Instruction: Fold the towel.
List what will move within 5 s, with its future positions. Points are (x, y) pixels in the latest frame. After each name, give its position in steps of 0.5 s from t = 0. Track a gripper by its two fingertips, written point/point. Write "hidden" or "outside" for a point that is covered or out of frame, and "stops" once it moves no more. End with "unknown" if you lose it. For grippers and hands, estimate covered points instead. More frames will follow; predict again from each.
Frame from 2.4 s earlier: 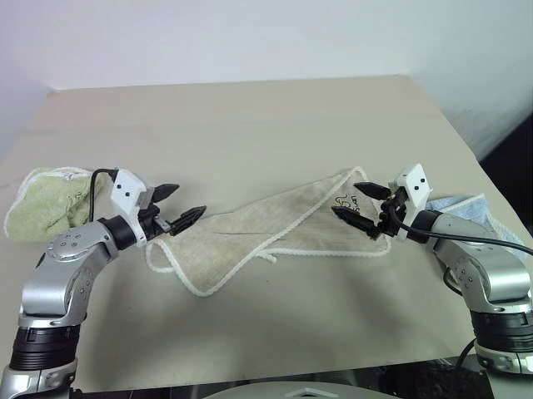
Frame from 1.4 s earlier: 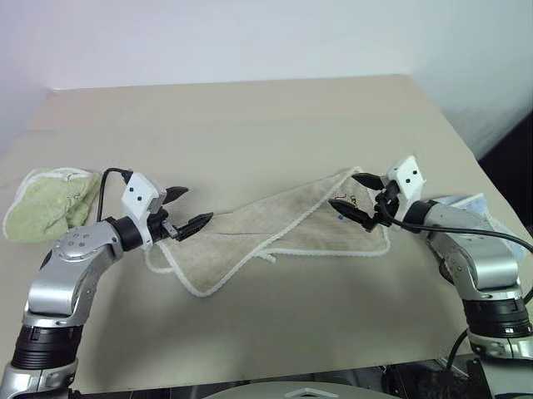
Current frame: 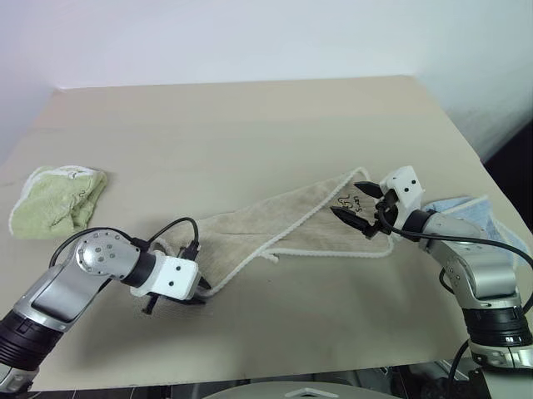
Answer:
beige towel with white trim: (271, 230) (272, 229) (273, 226) (270, 226) (267, 226) (266, 224) (259, 195) (248, 103) (245, 196) (245, 188) (249, 180)
left gripper: (211, 288)/(207, 303) (213, 280)/(212, 283) (205, 235)/(205, 239) (187, 242)/(186, 246) (180, 259)/(180, 263) (179, 244)/(178, 248) (167, 163)/(168, 166) (117, 87)/(118, 91) (134, 211)/(137, 215) (127, 195)/(129, 198) (144, 165)/(150, 170)
right gripper: (354, 184)/(330, 208) (352, 180)/(329, 205) (371, 149)/(349, 180) (356, 150)/(348, 185) (340, 152)/(337, 180) (341, 161)/(341, 165) (356, 127)/(355, 132) (381, 67)/(380, 71) (353, 196)/(354, 201) (356, 180)/(355, 185) (356, 147)/(352, 155)

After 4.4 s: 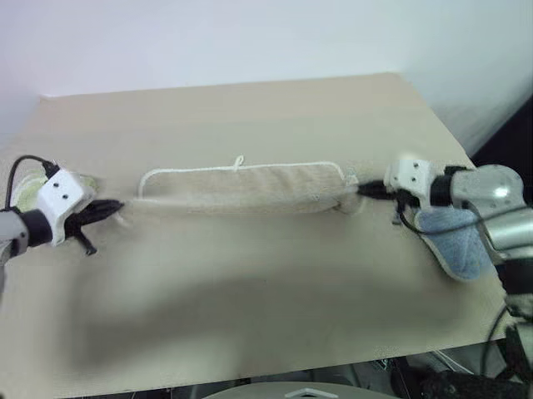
beige towel with white trim: (244, 190) (248, 180) (251, 181) (253, 181) (253, 181) (256, 181) (260, 181) (269, 178) (261, 178) (255, 179) (254, 181)
left gripper: (122, 202)/(123, 204) (148, 168)/(150, 171) (127, 153)/(148, 166) (136, 144)/(165, 171) (173, 151)/(197, 181) (182, 154)/(205, 184) (184, 155)/(208, 185) (183, 158)/(207, 187) (181, 162)/(206, 190) (173, 169)/(200, 191) (169, 197)/(198, 200)
right gripper: (357, 187)/(356, 192) (349, 150)/(349, 155) (383, 134)/(366, 155) (382, 159)/(357, 172) (350, 193)/(336, 175) (349, 196)/(341, 179) (354, 191)/(352, 183) (347, 175)/(344, 177) (306, 172)/(299, 186) (283, 169)/(274, 189) (288, 173)/(285, 181)

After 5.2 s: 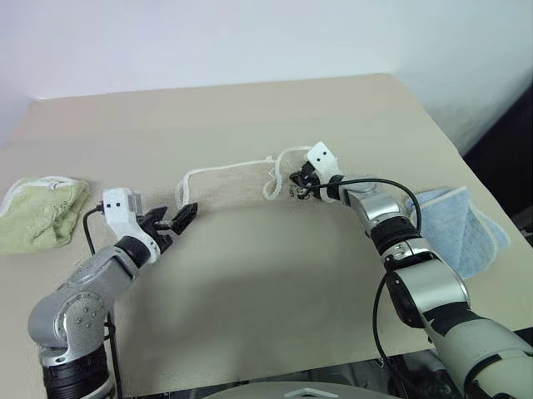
beige towel with white trim: (254, 181) (254, 181) (266, 181) (217, 178) (208, 177) (221, 178) (225, 179) (222, 181) (218, 182) (217, 183) (213, 183)
left gripper: (167, 208)/(197, 204) (191, 213)/(202, 196) (208, 186)/(212, 180) (147, 171)/(149, 167) (162, 155)/(173, 157) (209, 152)/(232, 161) (209, 151)/(225, 157) (199, 161)/(204, 163) (172, 142)/(177, 144) (158, 165)/(163, 167) (159, 170)/(164, 172)
right gripper: (291, 175)/(290, 178) (291, 138)/(289, 142) (294, 152)/(293, 156) (309, 185)/(307, 189) (309, 182)/(308, 186) (308, 180)/(306, 184) (281, 169)/(280, 172) (253, 163)/(250, 167) (262, 153)/(257, 159) (250, 180)/(246, 175) (231, 185)/(226, 180)

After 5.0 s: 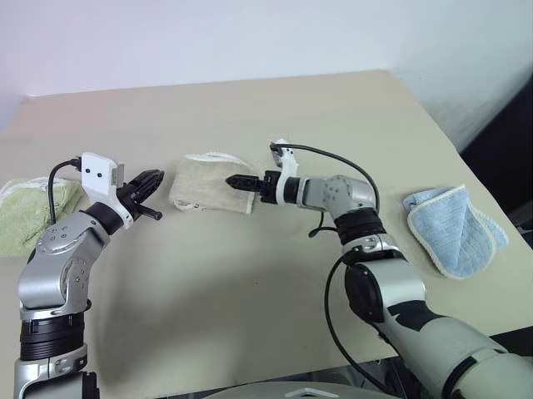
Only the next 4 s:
beige towel with white trim: (213, 183) (212, 183) (210, 183) (330, 169) (451, 155) (451, 186) (450, 192) (447, 191) (451, 191)
left gripper: (159, 170)/(164, 172) (160, 172)/(165, 174) (162, 173)/(167, 175) (175, 174)/(180, 176) (189, 175)/(194, 177) (202, 172)/(207, 175) (209, 174)/(213, 177) (214, 185)/(219, 187) (199, 191)/(203, 195)
right gripper: (231, 185)/(226, 180) (224, 188)/(219, 182) (222, 190)/(219, 185) (341, 172)/(339, 167) (460, 154)/(458, 148) (458, 197)/(456, 192) (468, 196)/(453, 176) (428, 143)/(397, 152) (331, 171)/(305, 185)

